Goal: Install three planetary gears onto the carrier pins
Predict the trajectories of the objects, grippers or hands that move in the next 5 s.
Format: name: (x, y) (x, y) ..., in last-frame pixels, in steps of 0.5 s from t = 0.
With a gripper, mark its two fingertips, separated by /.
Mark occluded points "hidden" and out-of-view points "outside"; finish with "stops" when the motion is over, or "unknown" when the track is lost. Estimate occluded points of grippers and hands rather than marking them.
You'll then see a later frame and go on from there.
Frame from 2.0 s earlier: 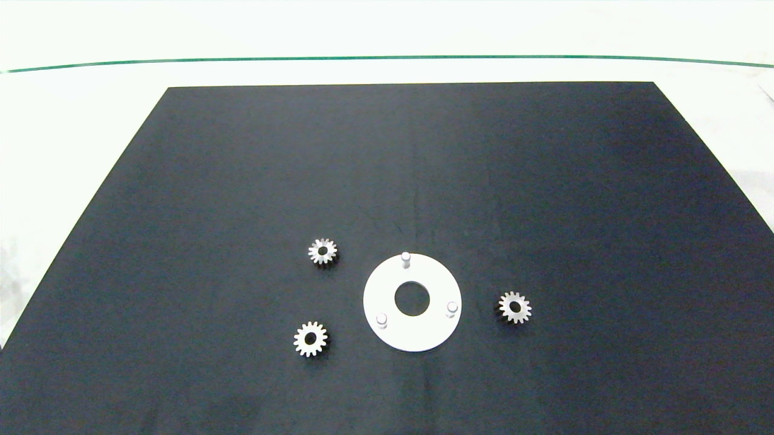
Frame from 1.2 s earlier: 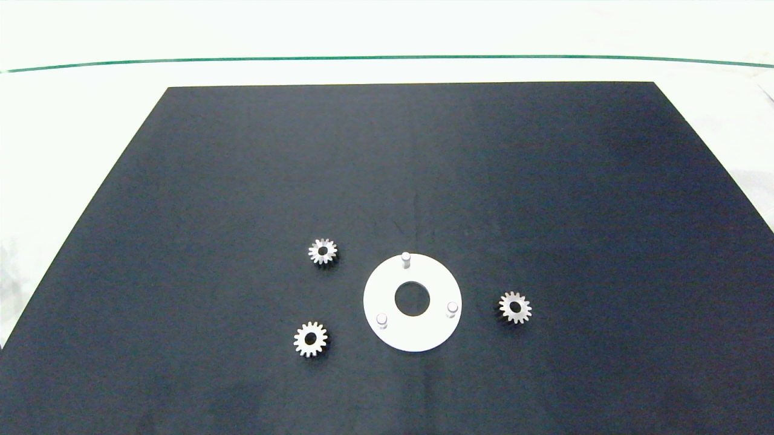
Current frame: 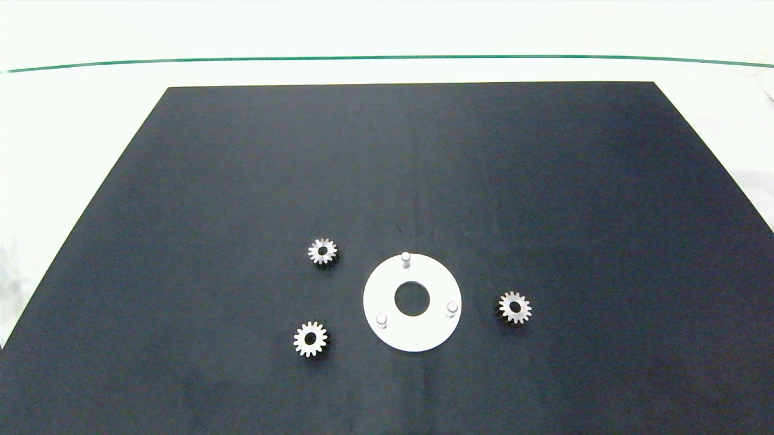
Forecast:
robot's left gripper: outside outside outside outside outside outside/(49, 317) (1, 285)/(95, 315) outside/(87, 315) outside/(83, 315) stops
robot's right gripper: outside outside outside (773, 428)/outside (749, 408)/outside (695, 347)/(758, 299) (596, 319)/(647, 275) (539, 335)/(582, 284) (500, 325)/(540, 277) (497, 332)/(531, 285) (503, 327)/(531, 287)

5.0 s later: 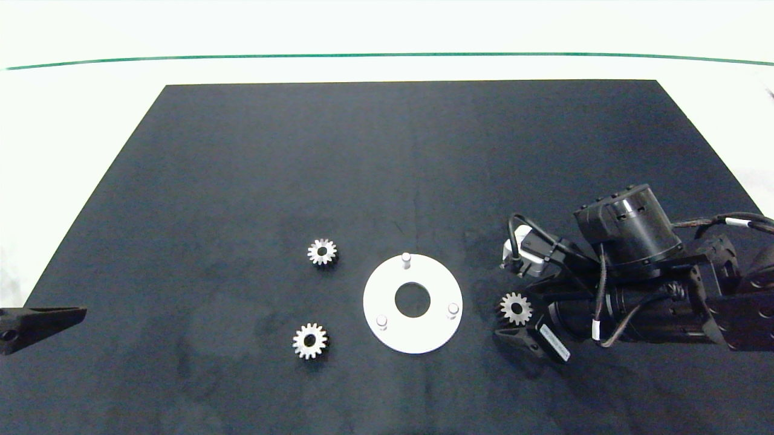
small silver gear: (515, 308) (515, 307) (514, 306) (513, 306) (504, 297) (471, 289) (458, 293) (451, 301) (451, 305) (452, 308) (451, 313)
robot's right gripper: (503, 327)/(531, 287) (502, 319)/(524, 288) (503, 318)/(519, 294) (505, 317)/(516, 301) (501, 307)/(509, 295) (466, 293)/(475, 280) (447, 301)/(455, 287) (445, 305)/(453, 292) (442, 313)/(450, 299) (446, 313)/(454, 299) (432, 336)/(468, 274)

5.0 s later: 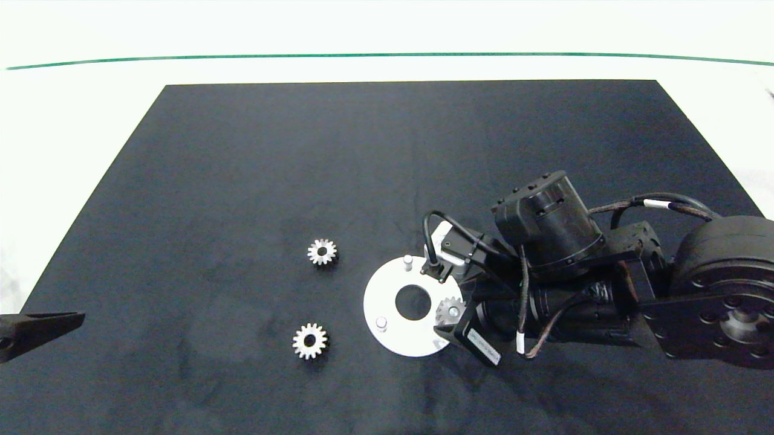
robot's left gripper: outside/(77, 318) (30, 290)/(118, 321) (84, 306)/(162, 334) (163, 289)/(225, 337) (229, 302)/(283, 355) (261, 312)/(312, 369) (289, 317)/(339, 375) (293, 318)/(341, 373) (294, 320)/(336, 365) (295, 329)/(329, 365) (298, 332)/(325, 361)
robot's right gripper: (432, 336)/(468, 274) (474, 315)/(518, 260) (561, 291)/(620, 249) (604, 271)/(673, 237) (629, 261)/(702, 225) (634, 259)/(708, 223) stops

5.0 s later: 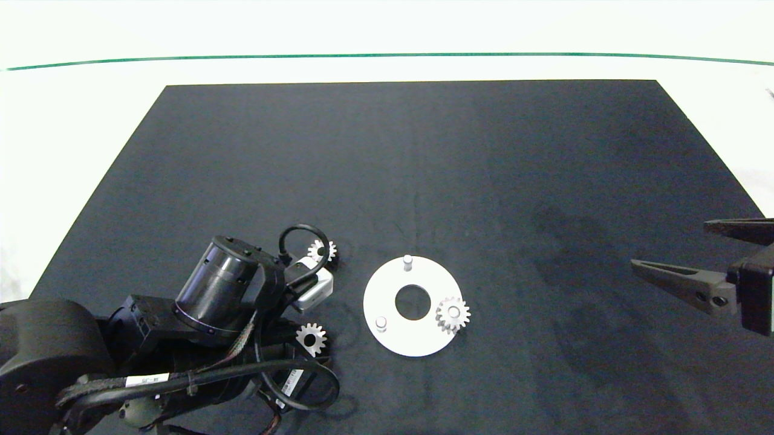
small silver gear: (311, 340) (311, 340) (308, 334) (318, 322) (361, 315) (368, 318) stops
robot's left gripper: (298, 332)/(325, 361) (302, 337)/(321, 357) (303, 334)/(315, 346) (313, 323)/(323, 334) (357, 315)/(367, 327) (364, 318)/(374, 330) stops
robot's right gripper: (637, 260)/(710, 223) (636, 260)/(709, 223) (638, 259)/(711, 222) (646, 257)/(720, 220) (658, 254)/(733, 216) stops

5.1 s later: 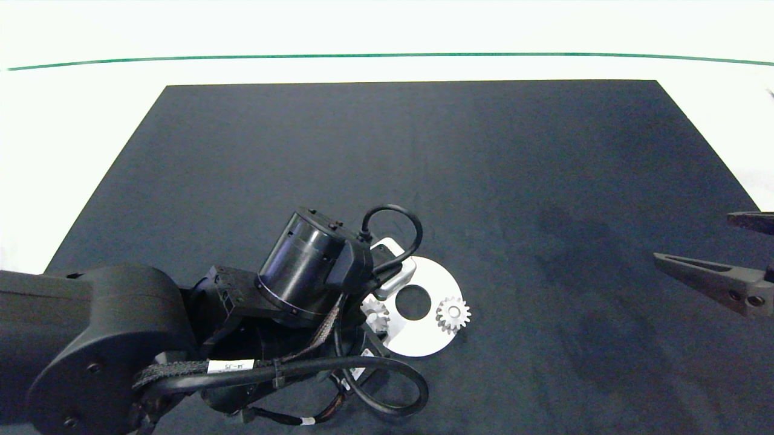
robot's left gripper: (368, 316)/(377, 328) (373, 319)/(382, 332) (377, 312)/(386, 325) (379, 317)/(389, 330) (380, 321)/(389, 334) (377, 316)/(386, 329) (372, 317)/(382, 329) (354, 289)/(404, 349) (342, 254)/(399, 304) (281, 214)/(344, 235) (299, 236)/(355, 256)

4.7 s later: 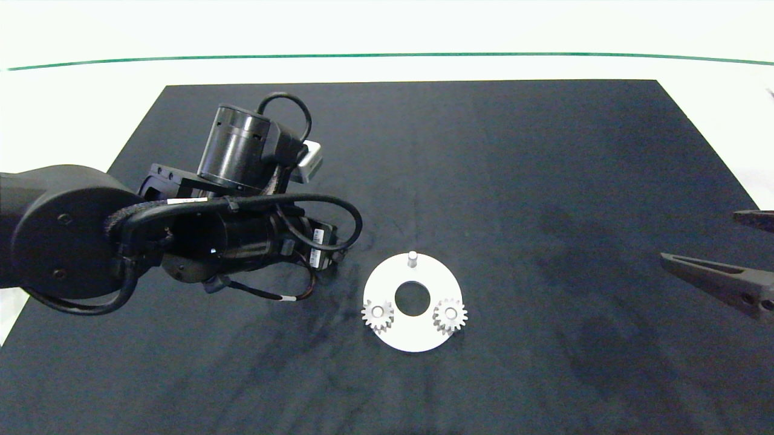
robot's left gripper: (287, 223)/(349, 244) (310, 245)/(359, 264) (318, 249)/(358, 265) (323, 251)/(353, 263) (327, 254)/(349, 262) (332, 255)/(345, 260) (340, 241)/(345, 243) (387, 240)/(393, 243) (406, 243)/(411, 246) (413, 248)/(418, 252) (414, 250)/(419, 253)

